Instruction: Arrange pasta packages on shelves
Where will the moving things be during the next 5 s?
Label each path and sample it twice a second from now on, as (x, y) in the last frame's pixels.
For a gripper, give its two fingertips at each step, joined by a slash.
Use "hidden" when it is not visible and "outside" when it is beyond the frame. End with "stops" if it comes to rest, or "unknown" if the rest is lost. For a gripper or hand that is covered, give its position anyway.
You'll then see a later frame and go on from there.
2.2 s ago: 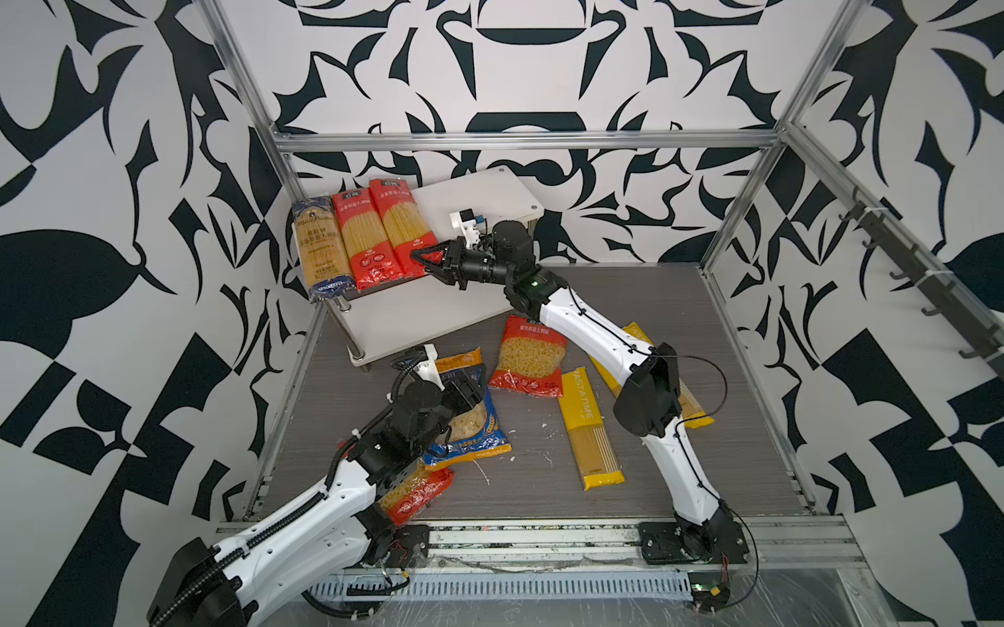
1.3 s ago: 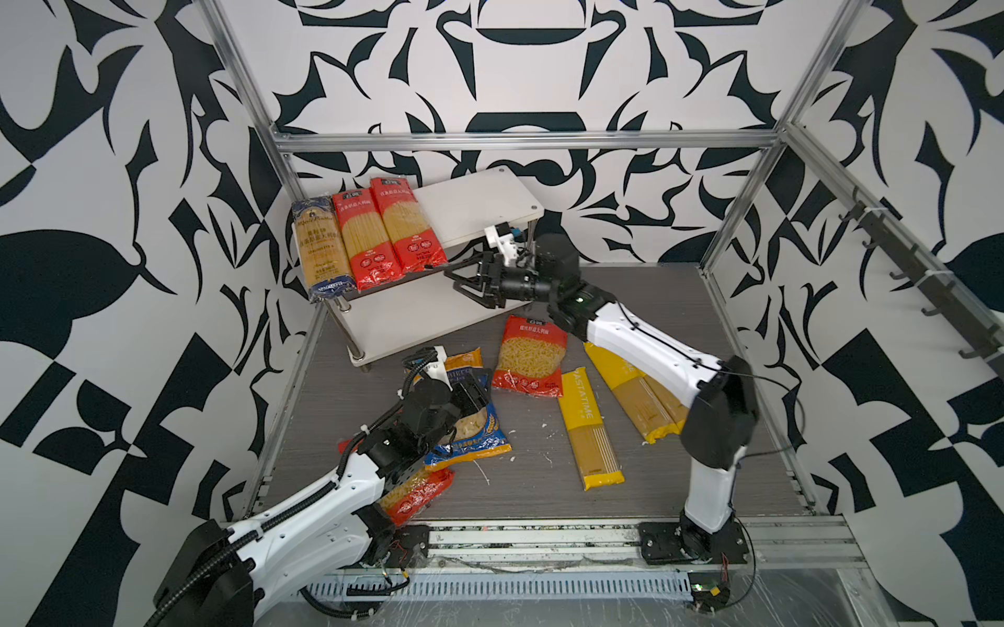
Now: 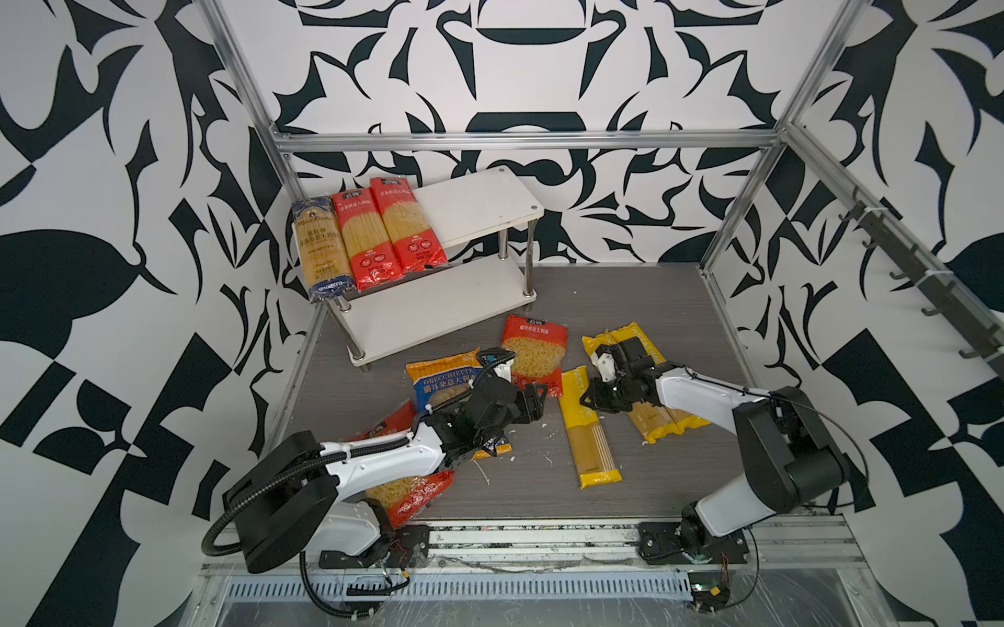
yellow spaghetti pack: (588, 426) (584, 401) (565, 334) (547, 332) (540, 341) (532, 306) (519, 287) (501, 262) (481, 223) (454, 220) (447, 218)
left gripper: (547, 390)/(543, 414) (538, 363)/(531, 386) (554, 367)/(549, 378) (552, 345)/(551, 351) (551, 337)/(549, 344) (543, 300)/(541, 306) (533, 285)/(531, 292) (527, 301)/(525, 311) (541, 370)/(533, 388) stops
right gripper: (590, 384)/(580, 401) (590, 370)/(584, 380) (576, 317)/(577, 324) (559, 310)/(560, 317) (554, 312)/(557, 321) (560, 335)/(563, 345) (539, 327)/(542, 335) (524, 295)/(526, 302) (495, 246)/(497, 254) (469, 237)/(472, 244) (472, 240)/(475, 247)

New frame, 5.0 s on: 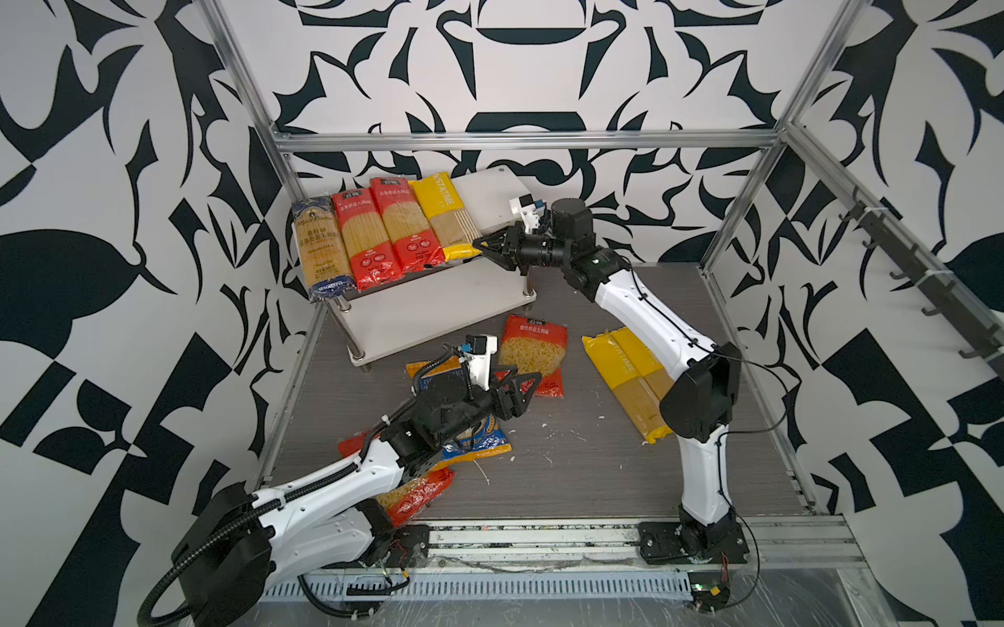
yellow spaghetti pack: (631, 387) (631, 387) (631, 387) (631, 387) (623, 390) (605, 396) (592, 399) (591, 397) (578, 378) (567, 361) (557, 349)
left gripper: (543, 373)/(535, 392) (543, 373)/(535, 392) (552, 378)/(544, 398) (579, 389)/(569, 418) (580, 395)/(570, 425) (587, 396)/(577, 425) (596, 397)/(587, 422) (591, 394)/(583, 417) (577, 379)/(570, 395) (571, 367)/(566, 378) (568, 357)/(565, 365)
right gripper: (472, 240)/(475, 248) (472, 238)/(477, 249) (508, 263)/(516, 281) (602, 336)/(611, 353) (623, 367)/(619, 388) (618, 374)/(611, 390) (615, 360)/(607, 370) (607, 352)/(600, 359) (585, 334)/(584, 340) (571, 317)/(572, 323) (562, 302)/(564, 308)

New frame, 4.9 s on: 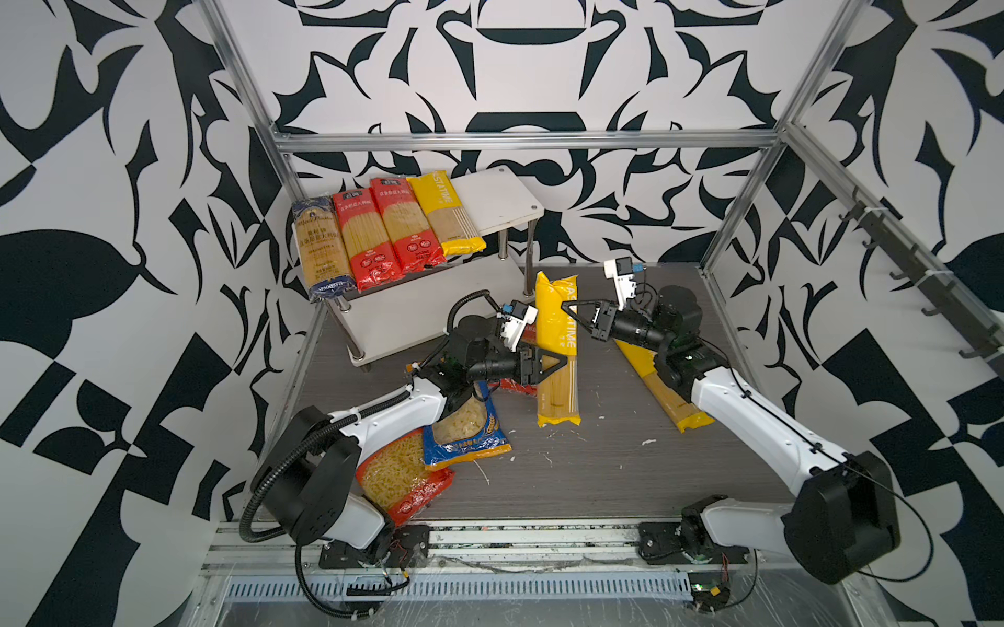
yellow spaghetti pack: (557, 348) (559, 336) (560, 287) (542, 259) (516, 242) (498, 221) (472, 205) (476, 204) stops
left gripper: (568, 357)/(565, 365) (567, 339)/(566, 346) (571, 290)/(569, 296) (553, 258)/(552, 264) (533, 239)/(532, 246) (519, 246)/(516, 258) (531, 325)/(520, 348) (527, 340)/(518, 365) (529, 340)/(519, 365) (534, 344)/(523, 368) (540, 348)/(529, 371)
right gripper: (562, 303)/(563, 309) (573, 302)/(577, 311) (596, 313)/(604, 327) (573, 297)/(575, 306) (555, 271)/(558, 279) (533, 237)/(536, 245) (500, 220)/(503, 227) (493, 222)/(496, 229) (491, 218)/(494, 224) (490, 217)/(495, 228) (508, 228)/(516, 242)

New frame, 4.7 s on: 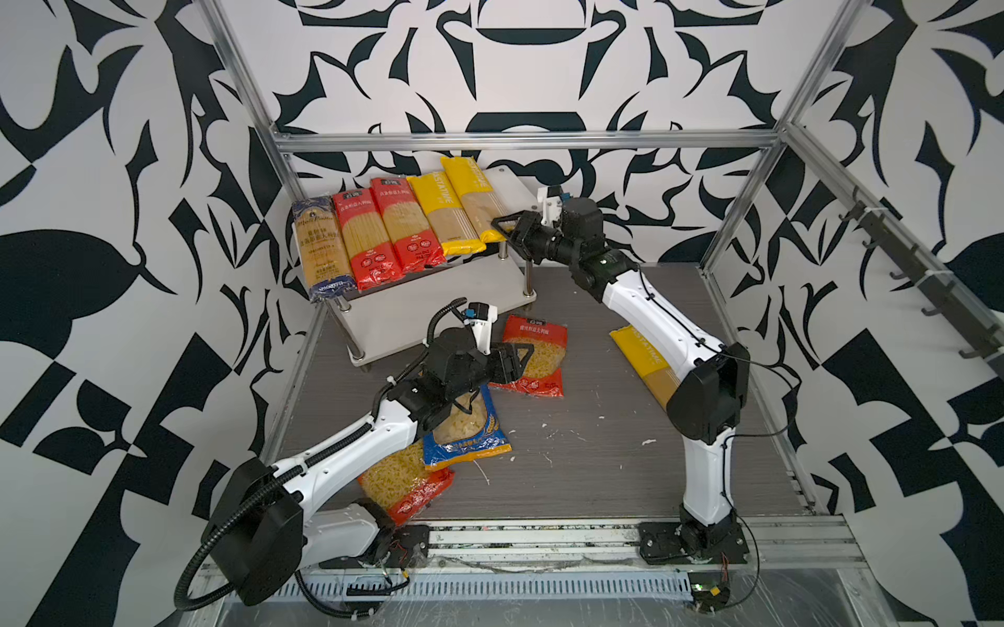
yellow spaghetti pack: (660, 376) (660, 376) (660, 376) (660, 376) (649, 380) (626, 380) (608, 375) (601, 366) (589, 339) (577, 315) (571, 316)
left gripper: (535, 345)/(524, 368) (544, 351)/(534, 373) (553, 356)/(544, 378) (579, 368)/(569, 391) (586, 369)/(576, 391) (597, 371)/(588, 389) (600, 367)/(591, 381) (585, 352)/(577, 365) (580, 338)/(573, 347) (576, 323)/(572, 329) (575, 310)/(573, 317)
right gripper: (491, 219)/(497, 232) (522, 236)/(532, 251) (554, 252)/(566, 269) (657, 319)/(654, 337) (664, 361)/(655, 376) (652, 352)/(645, 365) (639, 334)/(633, 344) (622, 320)/(619, 326) (602, 292)/(602, 298) (583, 266)/(585, 272) (576, 261)/(578, 268)

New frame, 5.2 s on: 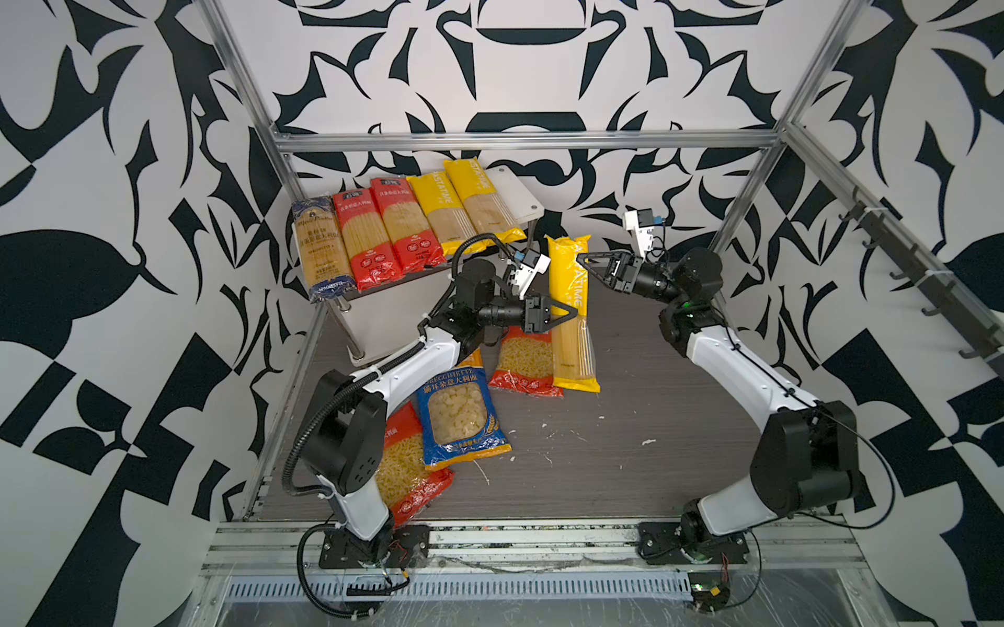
yellow spaghetti pack: (573, 313) (574, 315) (559, 262) (549, 251) (539, 240) (543, 194) (527, 192) (514, 191) stops
left gripper: (579, 310)/(577, 317) (579, 310)/(577, 317) (563, 256)/(562, 262) (555, 243)/(553, 250) (546, 231)/(544, 238) (532, 275)/(525, 295) (532, 319)/(523, 343) (532, 328)/(523, 351) (532, 329)/(522, 353) (527, 339)/(518, 364) (485, 373)/(483, 397)
right gripper: (576, 256)/(579, 263) (598, 262)/(604, 276) (591, 310)/(596, 320) (576, 295)/(580, 303) (562, 280)/(565, 287) (566, 221)/(568, 227) (549, 209)/(552, 216) (531, 204)/(534, 210) (525, 199)/(532, 212) (544, 232)/(557, 254) (511, 367)/(507, 378)

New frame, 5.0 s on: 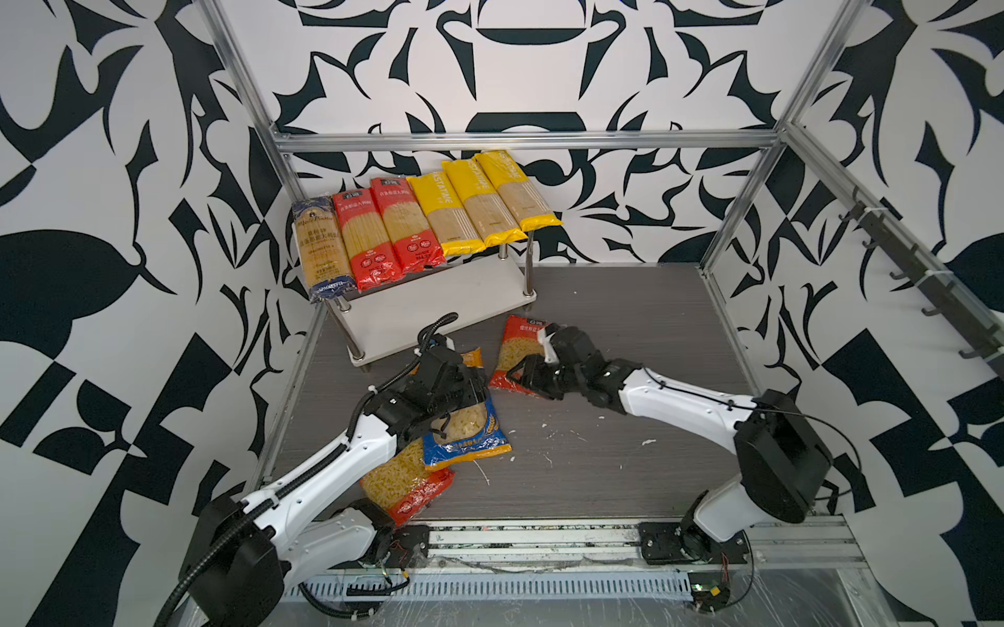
blue and orange pasta bag: (458, 409) (457, 409) (457, 408) (484, 397) (526, 384) (527, 389) (528, 389) (525, 387) (505, 379) (469, 359) (449, 342)
left gripper: (485, 373)/(483, 397) (459, 390)/(461, 408) (443, 390)/(446, 408) (453, 370)/(454, 393) (480, 368)/(475, 392) (498, 386)/(493, 405) (512, 396)/(506, 409) (509, 397)/(505, 406) (487, 389)/(485, 401) (455, 369)/(456, 383) (436, 351)/(439, 365)
right gripper: (511, 367)/(507, 378) (490, 384)/(485, 398) (476, 391)/(471, 405) (497, 377)/(494, 388) (534, 369)/(532, 378) (539, 373)/(536, 381) (543, 377)/(540, 383) (540, 376)/(537, 382) (518, 363)/(517, 370) (483, 337)/(484, 345) (463, 321)/(466, 329)

